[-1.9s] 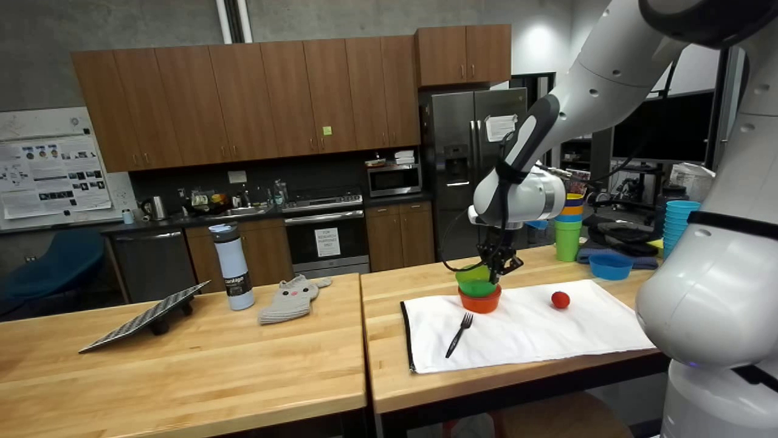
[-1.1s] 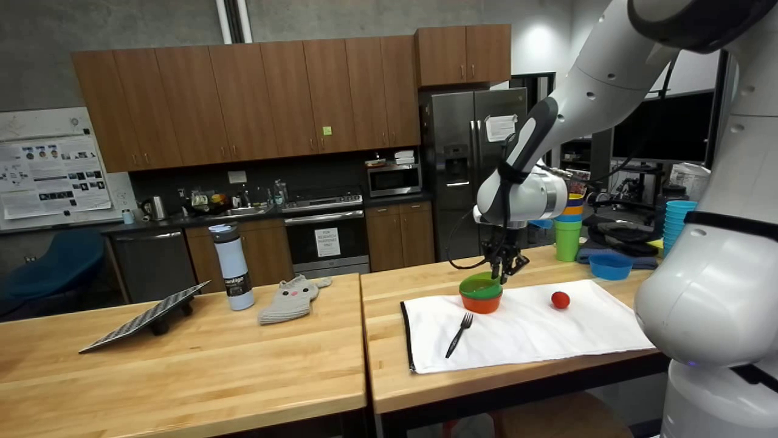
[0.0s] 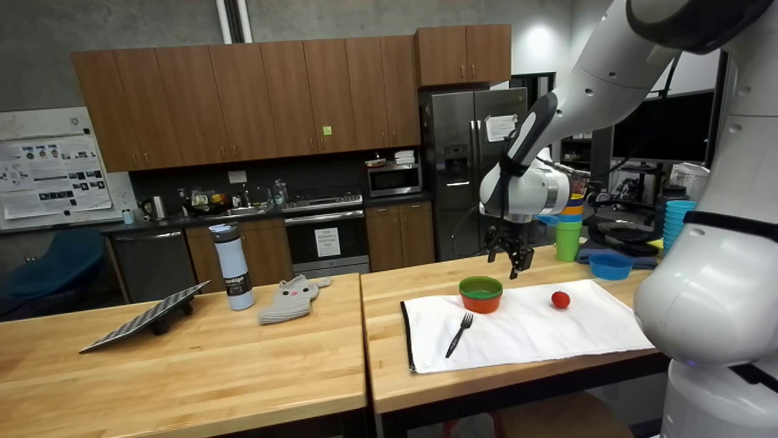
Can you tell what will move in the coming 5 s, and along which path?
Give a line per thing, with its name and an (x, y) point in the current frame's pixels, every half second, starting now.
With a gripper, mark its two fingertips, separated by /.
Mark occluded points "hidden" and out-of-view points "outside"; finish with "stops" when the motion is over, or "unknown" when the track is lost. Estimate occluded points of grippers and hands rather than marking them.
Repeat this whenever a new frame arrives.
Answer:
gripper: (492, 264)/(512, 279) (530, 229)/(543, 249) (567, 217)/(573, 237) (561, 221)/(568, 240) (559, 234)/(567, 251) (564, 238)/(581, 254) (570, 234)/(592, 250) (588, 236)/(606, 253) (599, 241)/(614, 259) (613, 253)/(621, 270) (609, 257)/(614, 271)

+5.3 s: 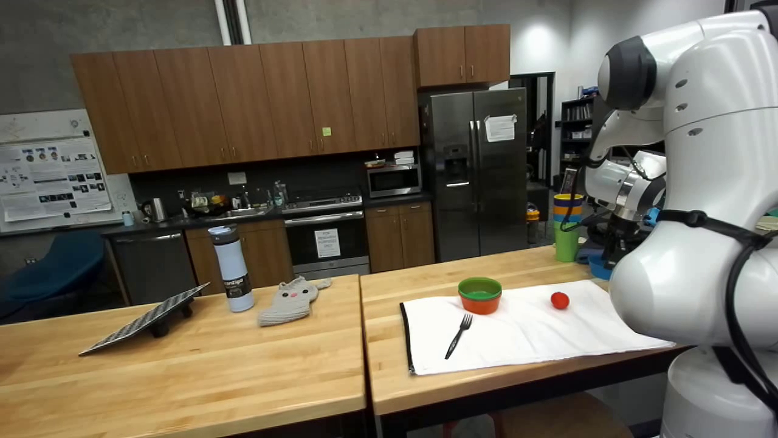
blue bowl: (610, 266) (609, 266) (608, 267) (606, 267) (604, 267) (601, 267) (596, 266) (576, 262) (550, 257) (525, 255) (501, 256)
gripper: (605, 260)/(608, 268) (603, 263)/(603, 265) (601, 262)/(604, 269) (601, 259)/(607, 273) (602, 261)/(607, 276) (601, 274)/(605, 284) (599, 279)/(599, 281) (583, 268)/(584, 269) (561, 267)/(562, 267) (539, 270)/(540, 271) (516, 266)/(517, 267)

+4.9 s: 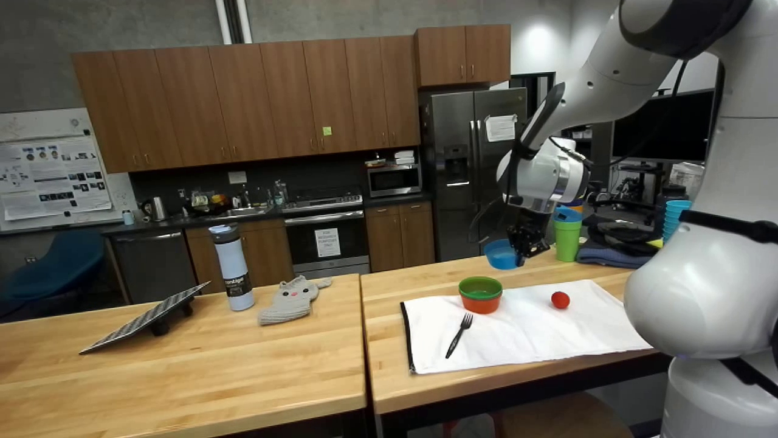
green bowl: (480, 292) (480, 292) (483, 292) (486, 292) (487, 292) (487, 294) (486, 295) (486, 296) (486, 297) (492, 298) (500, 299)
orange bowl: (480, 298) (480, 298) (483, 299) (486, 298) (487, 298) (487, 300) (486, 301) (486, 302) (486, 303) (493, 304) (501, 305)
blue bowl: (503, 254) (490, 269) (484, 288) (486, 287) (487, 286) (487, 285) (487, 285) (487, 284) (484, 288) (490, 290) (499, 290)
gripper: (518, 266)/(519, 266) (505, 281)/(507, 281) (501, 298)/(502, 299) (496, 298)/(508, 303) (494, 296)/(511, 304) (499, 296)/(505, 299) (504, 294)/(506, 295) (504, 292)/(506, 293) (499, 298)/(502, 299) (495, 295)/(507, 300) (494, 276)/(521, 285)

